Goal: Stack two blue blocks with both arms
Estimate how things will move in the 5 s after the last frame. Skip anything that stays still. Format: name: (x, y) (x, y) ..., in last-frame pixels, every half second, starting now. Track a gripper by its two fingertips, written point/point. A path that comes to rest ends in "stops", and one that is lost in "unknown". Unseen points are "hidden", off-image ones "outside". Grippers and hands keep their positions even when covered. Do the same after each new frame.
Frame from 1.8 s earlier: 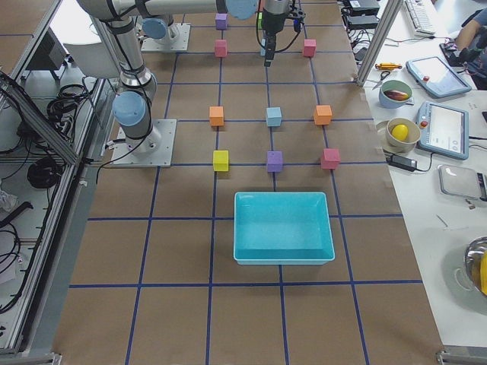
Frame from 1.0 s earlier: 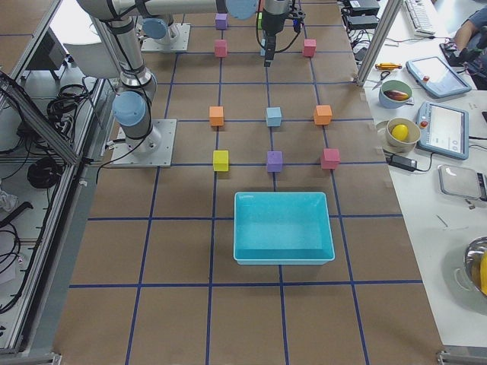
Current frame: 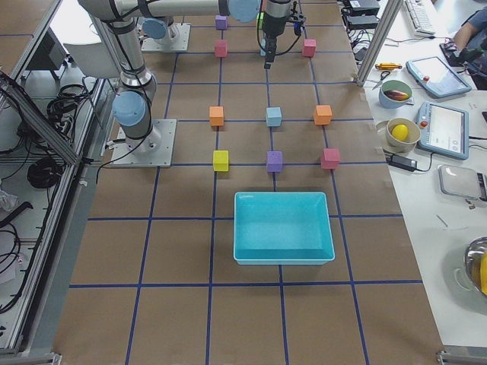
light blue block: (274, 116) (274, 116) (274, 116) (274, 116) (274, 116) (277, 112) (281, 107) (280, 96) (278, 86) (277, 76) (278, 76)
left gripper: (267, 69)/(267, 62) (274, 87)/(274, 80) (280, 105)/(280, 97) (278, 114)/(278, 106) (274, 120)/(274, 112) (277, 116)/(277, 108) (281, 111)/(281, 103) (280, 101)/(280, 93) (279, 91)/(279, 83) (277, 80)/(277, 73) (278, 81)/(278, 73)

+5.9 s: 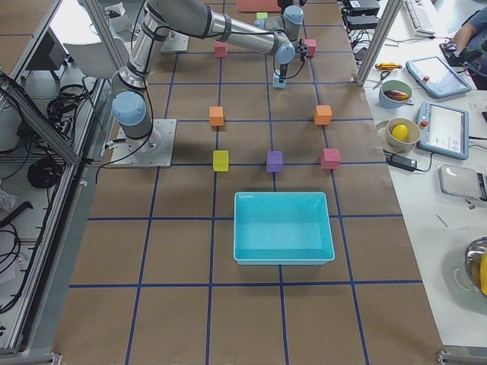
left gripper: (281, 82)/(281, 74) (285, 83)/(285, 75) (288, 84)/(288, 76) (279, 76)/(279, 69) (270, 68)/(270, 62) (266, 70)/(266, 63) stops
right gripper: (277, 43)/(277, 36) (281, 45)/(281, 39) (285, 48)/(285, 42) (286, 57)/(286, 51) (288, 67)/(287, 60) (287, 71)/(287, 63) (285, 74)/(285, 65) (288, 70)/(288, 63) (290, 67)/(290, 60) (286, 61)/(286, 55) (279, 55)/(279, 48)

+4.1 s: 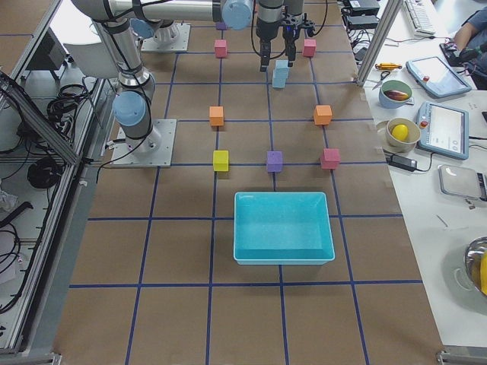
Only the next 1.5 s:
right gripper: (291, 66)/(291, 59) (284, 60)/(284, 53) (278, 54)/(278, 47) (271, 47)/(271, 41)

